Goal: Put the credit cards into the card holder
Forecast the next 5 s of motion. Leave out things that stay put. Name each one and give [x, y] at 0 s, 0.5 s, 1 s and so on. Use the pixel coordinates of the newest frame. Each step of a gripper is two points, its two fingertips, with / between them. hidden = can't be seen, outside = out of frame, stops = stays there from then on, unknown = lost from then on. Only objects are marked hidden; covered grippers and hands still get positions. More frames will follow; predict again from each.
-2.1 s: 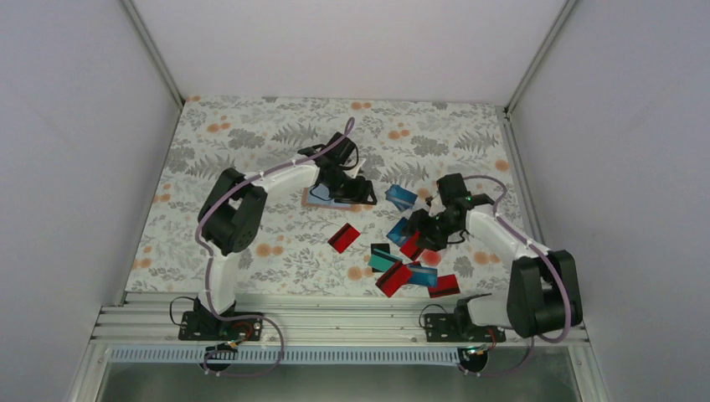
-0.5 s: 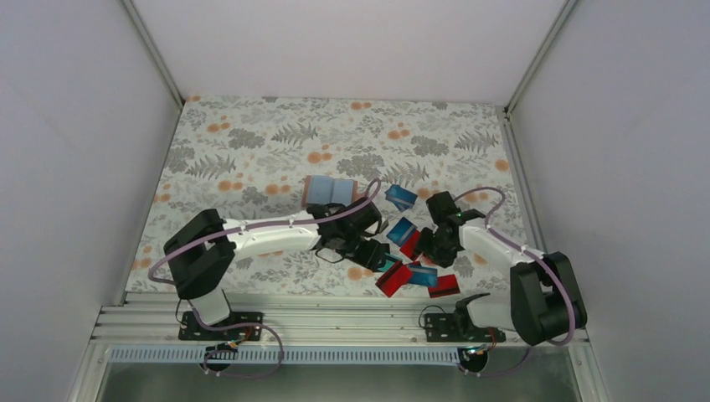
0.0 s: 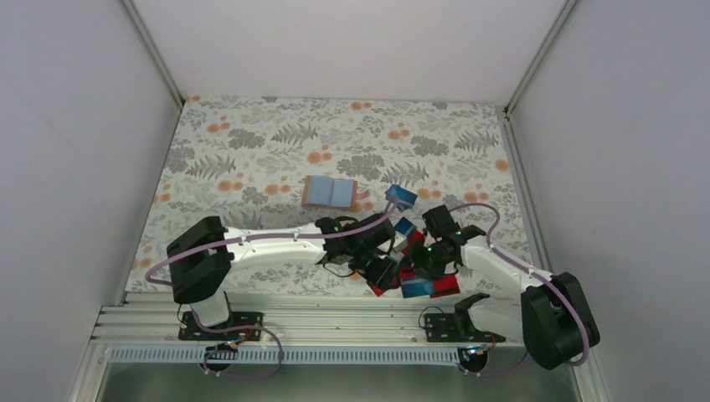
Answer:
blue credit card: [417, 288] [418, 295] [419, 294] [419, 295] [419, 295] [419, 295] [419, 295] [419, 295] [414, 269] [382, 196] [358, 131]
robot's left gripper: [383, 274]/[398, 285] [386, 277]/[400, 289] [393, 288]/[407, 297] [392, 298]/[409, 301] [397, 307]/[415, 305] [399, 307]/[413, 301] [400, 306]/[412, 300] [411, 304]/[412, 304] [417, 287]/[417, 287] [381, 206]/[381, 206] [352, 130]/[352, 129]
robot's right gripper: [401, 266]/[415, 275] [399, 270]/[415, 279] [415, 275]/[429, 282] [419, 285]/[422, 286] [419, 286]/[421, 287] [417, 285]/[419, 286] [416, 285]/[417, 286] [415, 285]/[417, 286] [406, 250]/[414, 255] [403, 176]/[416, 187] [377, 133]/[384, 153]

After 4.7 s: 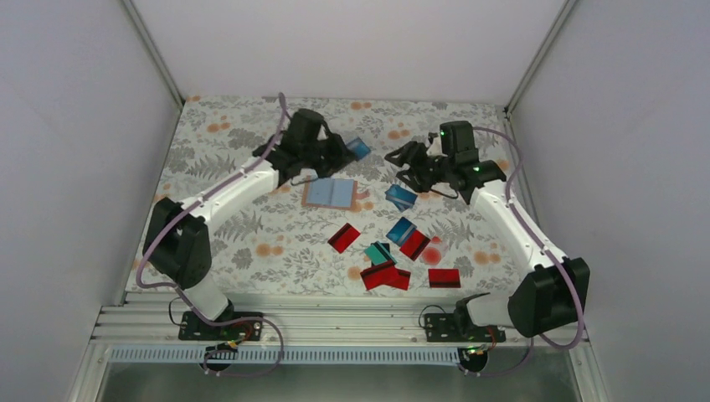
blue credit card: [356, 149] [360, 114] [359, 103] [359, 102] [356, 112] [351, 119] [343, 127] [334, 134] [326, 157] [322, 175] [328, 178]
robot's left gripper: [356, 158]/[357, 158] [357, 122]/[358, 122] [360, 113]/[360, 112] [357, 110]/[360, 106] [319, 134]/[333, 118] [321, 136]/[328, 128] [328, 139]/[332, 135] [329, 139]/[329, 139] [316, 174]/[316, 174] [320, 178]/[320, 178] [325, 179]/[326, 179]
robot's right gripper: [387, 156]/[398, 174] [371, 116]/[376, 136] [364, 98]/[365, 107] [359, 93]/[359, 95] [357, 107]/[357, 108] [348, 116]/[348, 117] [335, 128]/[335, 129] [331, 130]/[332, 135] [344, 172]/[350, 177] [348, 190]/[350, 191] [356, 197]/[357, 197]

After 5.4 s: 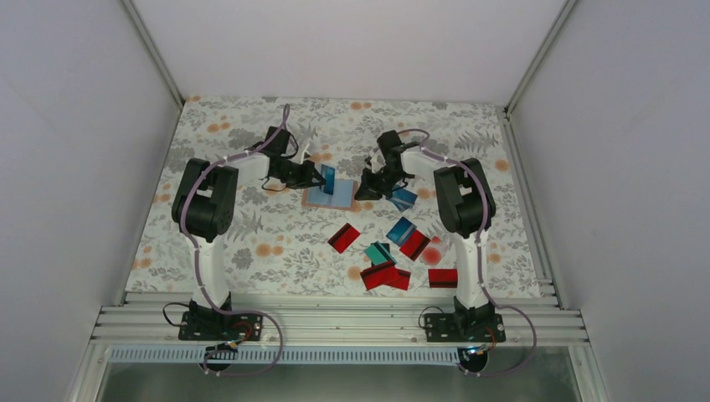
blue credit card: [327, 180] [329, 181] [330, 185] [328, 189] [328, 191] [332, 191] [336, 193] stops
robot's left gripper: [324, 182]/[325, 182] [327, 184]/[327, 184] [327, 188]/[327, 187] [326, 193]/[326, 193] [325, 195]/[326, 195] [328, 195]/[329, 195] [332, 196]/[332, 196] [334, 199]/[340, 197] [332, 198]/[344, 197] [332, 198]/[352, 201] [321, 189]/[352, 193]

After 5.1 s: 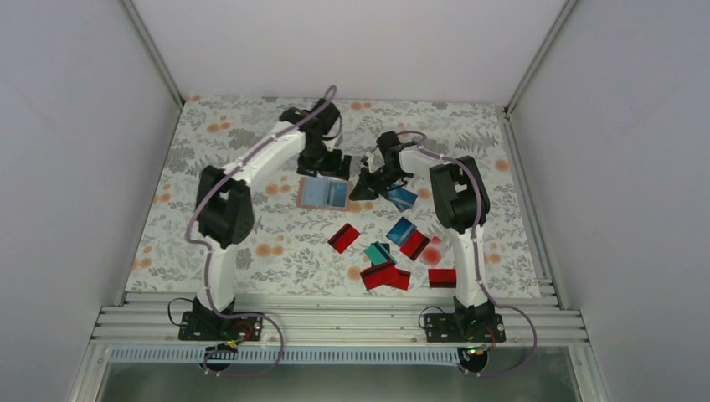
robot's left gripper: [316, 175]/[347, 179] [287, 185]/[312, 180] [299, 185]/[320, 180] [299, 184]/[320, 178] [312, 181]/[332, 174] [325, 181]/[345, 175] [339, 187]/[346, 185] [338, 193]/[338, 193] [338, 193]/[338, 193] [338, 189]/[338, 189] [334, 193]/[334, 193]

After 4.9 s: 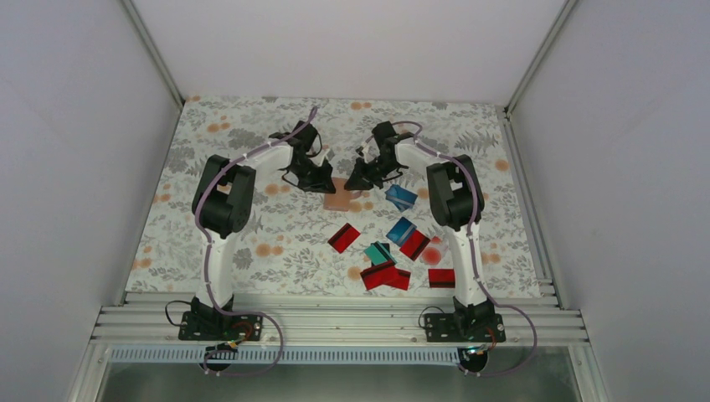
robot's right gripper: [346, 188]/[347, 189] [351, 182]/[354, 183] [363, 184]/[369, 185] [361, 190]/[365, 191] [361, 195]/[363, 195] [360, 192]/[363, 193] [361, 191]/[364, 192] [362, 192]/[363, 192] [355, 189]/[356, 189] [341, 191]/[342, 191] [339, 190]/[341, 190]

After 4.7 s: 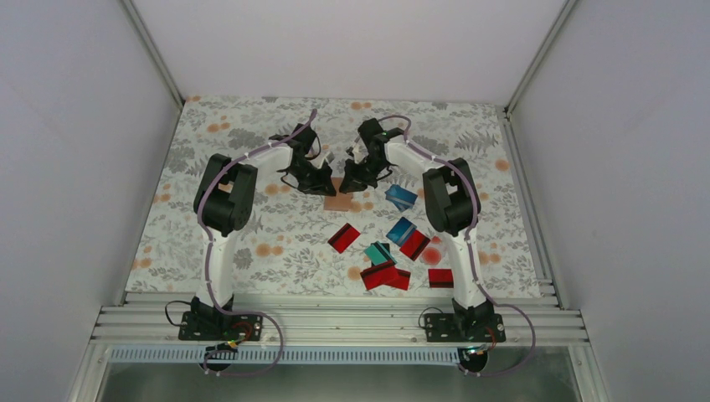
robot's left gripper: [335, 195]/[335, 195] [335, 195]/[335, 195] [335, 195]/[335, 195] [334, 194]/[334, 194] [333, 191]/[340, 190] [344, 189]/[351, 187] stops

